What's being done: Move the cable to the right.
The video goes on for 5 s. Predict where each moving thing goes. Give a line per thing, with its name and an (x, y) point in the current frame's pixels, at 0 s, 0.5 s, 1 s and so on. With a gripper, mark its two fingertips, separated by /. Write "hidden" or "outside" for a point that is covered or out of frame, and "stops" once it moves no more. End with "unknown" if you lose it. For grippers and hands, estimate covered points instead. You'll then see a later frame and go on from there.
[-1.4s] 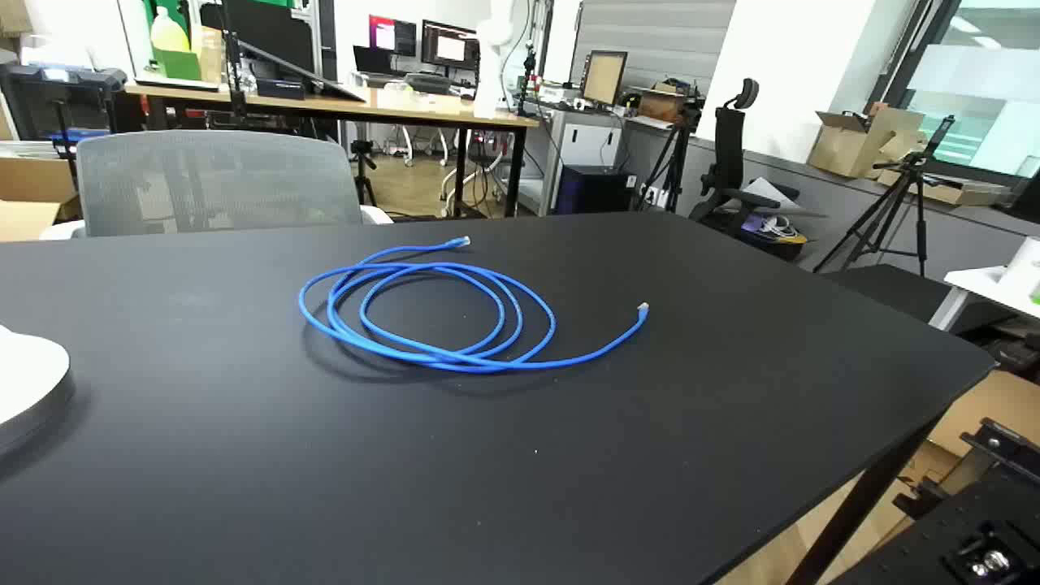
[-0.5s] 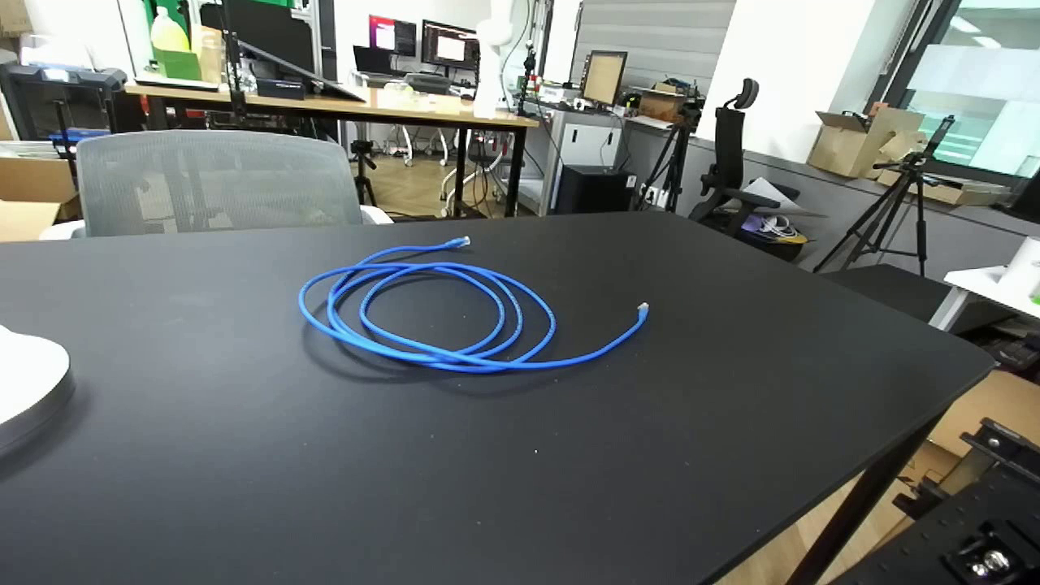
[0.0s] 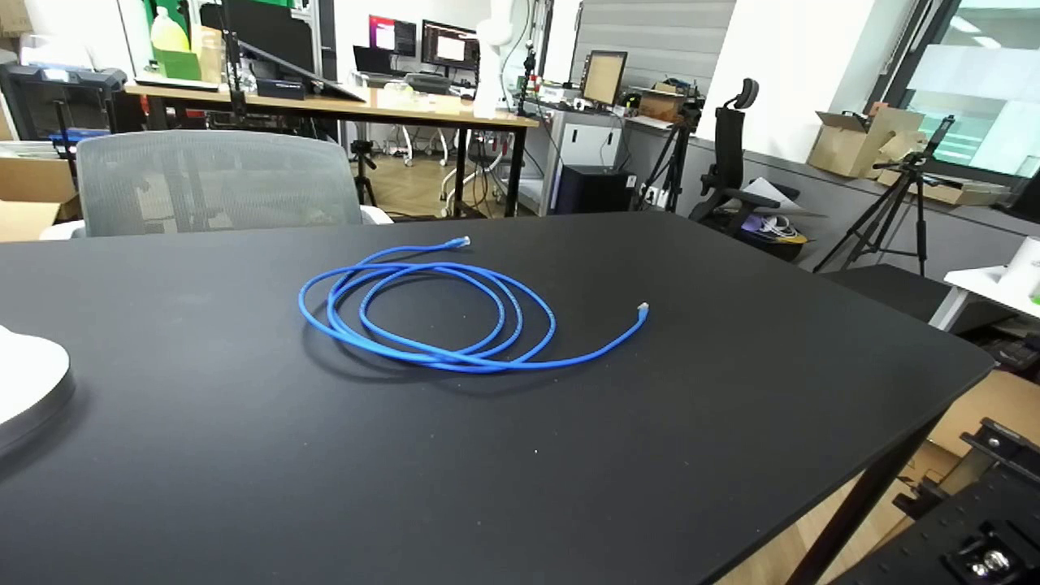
gripper: outside (771, 10)/(729, 7) (680, 31)/(630, 38) (639, 79)/(599, 81) (556, 169)/(533, 179) (533, 202)/(517, 222) (511, 251)/(500, 278) (464, 305)/(460, 346) (434, 330)/(433, 362) (425, 346)/(425, 353) (406, 337)/(406, 342)

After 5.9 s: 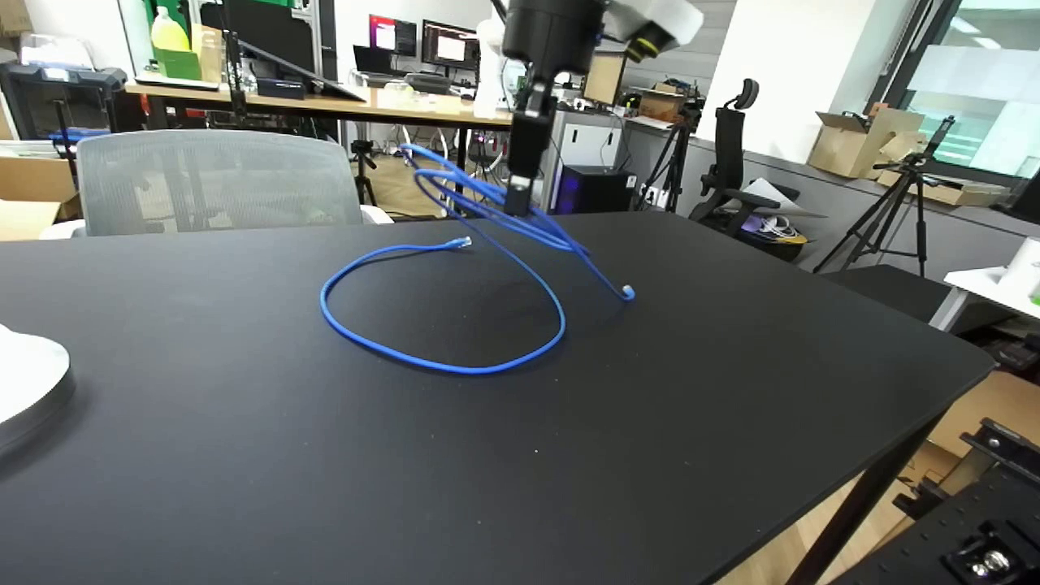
blue ethernet cable: (474, 257) (532, 267) (564, 277) (580, 287) (594, 295) stops
gripper: (516, 209)/(515, 212) (615, 191)/(612, 193) (652, 200)/(648, 200) (640, 211)/(634, 210) (627, 220)/(614, 217) (605, 211)/(568, 203) (591, 200)/(542, 195) (603, 220)/(554, 219) (646, 244)/(600, 248) (668, 260)/(625, 270) (647, 264)/(617, 274)

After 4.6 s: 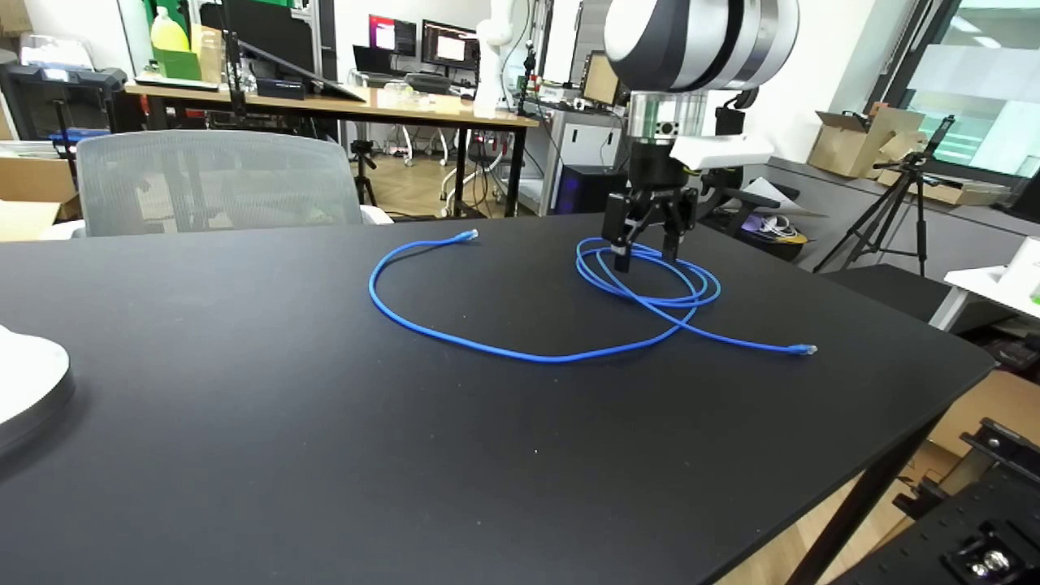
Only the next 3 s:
blue ethernet cable: (598, 297) (598, 297) (588, 298) (573, 299) (554, 296) (544, 296) (537, 298)
gripper: (666, 260)/(624, 271) (641, 267)/(616, 276) (619, 282)/(615, 284) (577, 273)/(574, 274) (505, 228)/(501, 227) (501, 217)/(497, 215) (487, 234)/(484, 232)

